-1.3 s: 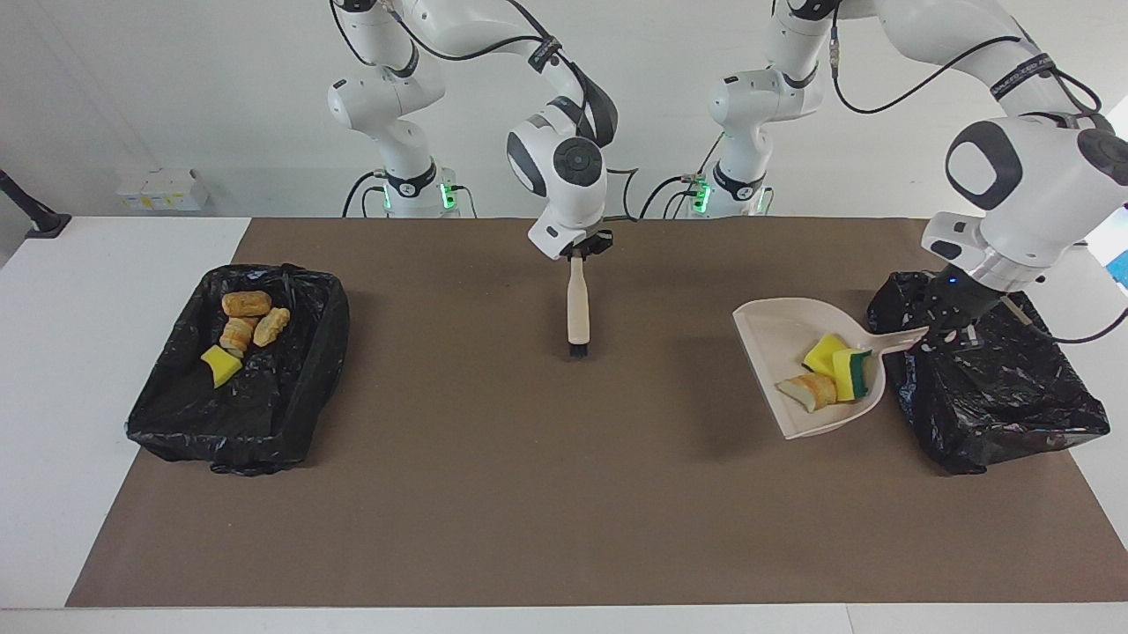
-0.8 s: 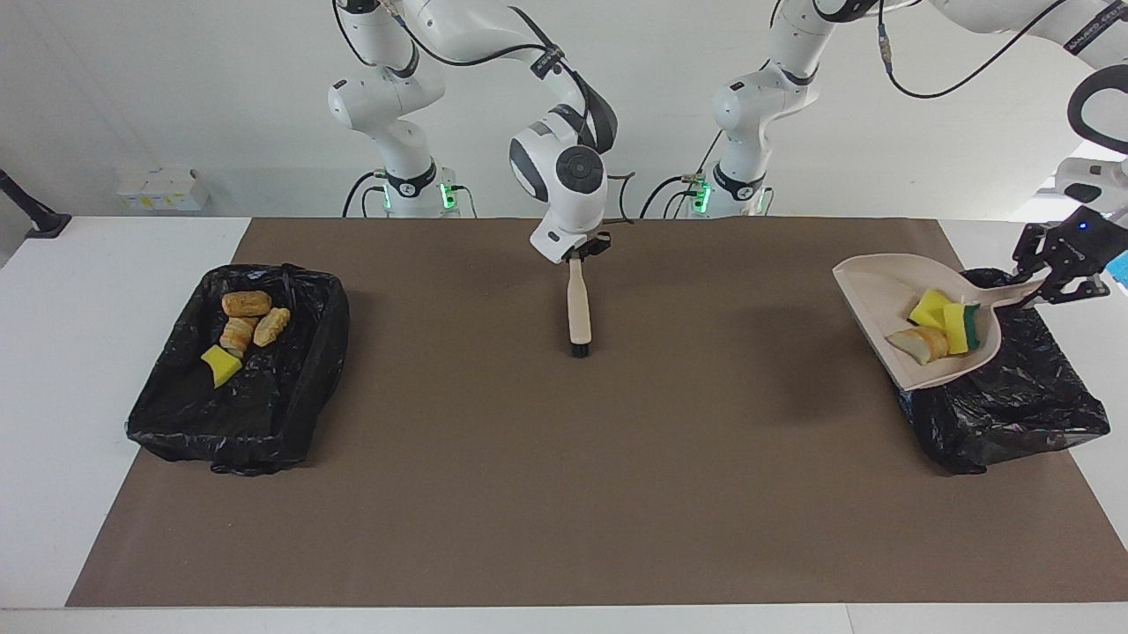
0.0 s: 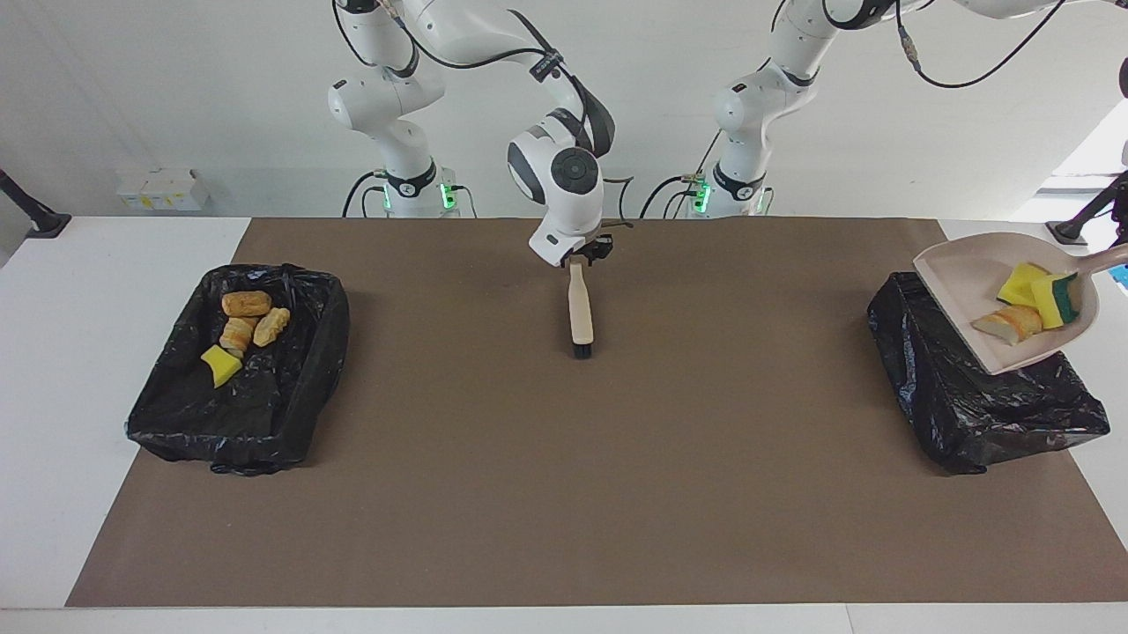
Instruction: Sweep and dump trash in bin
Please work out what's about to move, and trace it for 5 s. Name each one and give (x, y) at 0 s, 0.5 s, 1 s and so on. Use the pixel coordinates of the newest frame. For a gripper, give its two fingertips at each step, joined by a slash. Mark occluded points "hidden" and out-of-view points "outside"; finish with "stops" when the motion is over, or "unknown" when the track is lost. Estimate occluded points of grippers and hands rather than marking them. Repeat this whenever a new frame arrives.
beige dustpan: (1010, 296) (1054, 312) (1067, 322) (1111, 307) (1059, 308) (929, 315) (824, 323) (720, 331) (664, 362) (609, 394) (584, 419)
yellow sponge piece: (1024, 285) (1054, 302) (1029, 322) (1013, 336) stops
yellow and green sponge: (1056, 299) (1082, 316) (1046, 340) (997, 358) stops
bread piece: (1008, 324) (1033, 341) (995, 359) (952, 349) stops
robot's left gripper: (1120, 246)/outside outside outside outside outside (1034, 251)/(1046, 267) (891, 251)/(905, 264) (782, 251)/(798, 261) (689, 258)/(706, 265) (616, 311)/(633, 316) (595, 333)/(612, 336)
robot's right gripper: (565, 265)/(587, 263) (542, 274)/(588, 272) (424, 302)/(476, 307) (328, 274)/(387, 282) (263, 218)/(327, 228) (225, 195)/(288, 206) (233, 205)/(295, 213) (239, 213)/(301, 220) stops

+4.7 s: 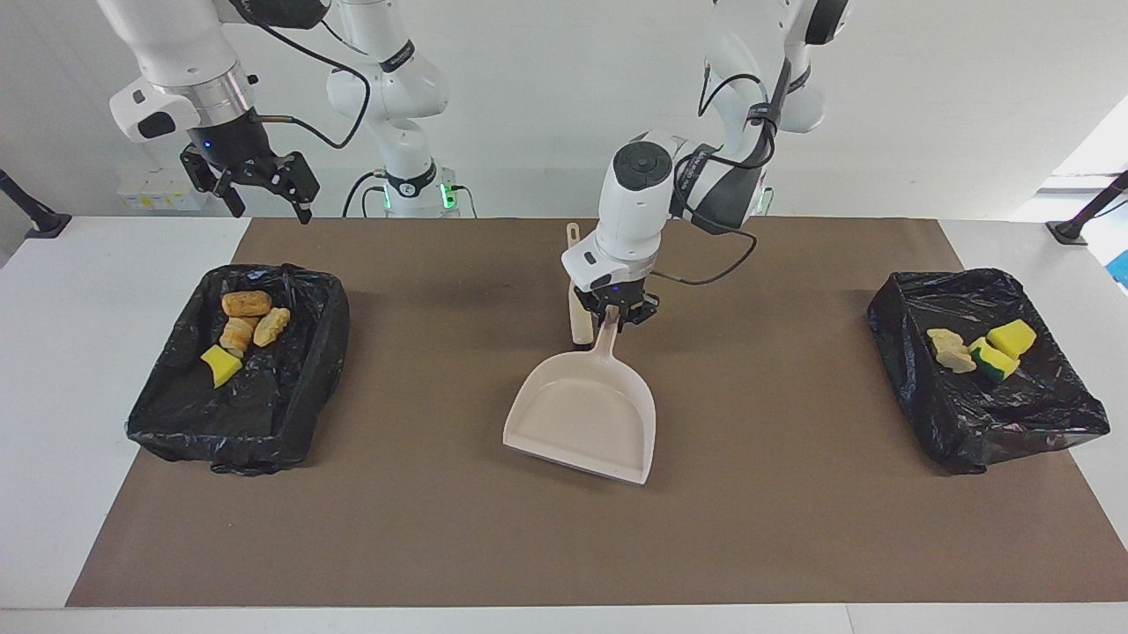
beige dustpan: (583, 409) (583, 428) stops
robot's left gripper: (603, 326)/(619, 330) (587, 344)/(603, 347) (577, 349)/(609, 351) (592, 338)/(644, 337) (670, 360)/(723, 359) (783, 357)/(839, 363) (831, 342)/(889, 351) (864, 288)/(924, 292) (867, 249)/(928, 253) (860, 237)/(921, 242) (863, 237)/(924, 241)

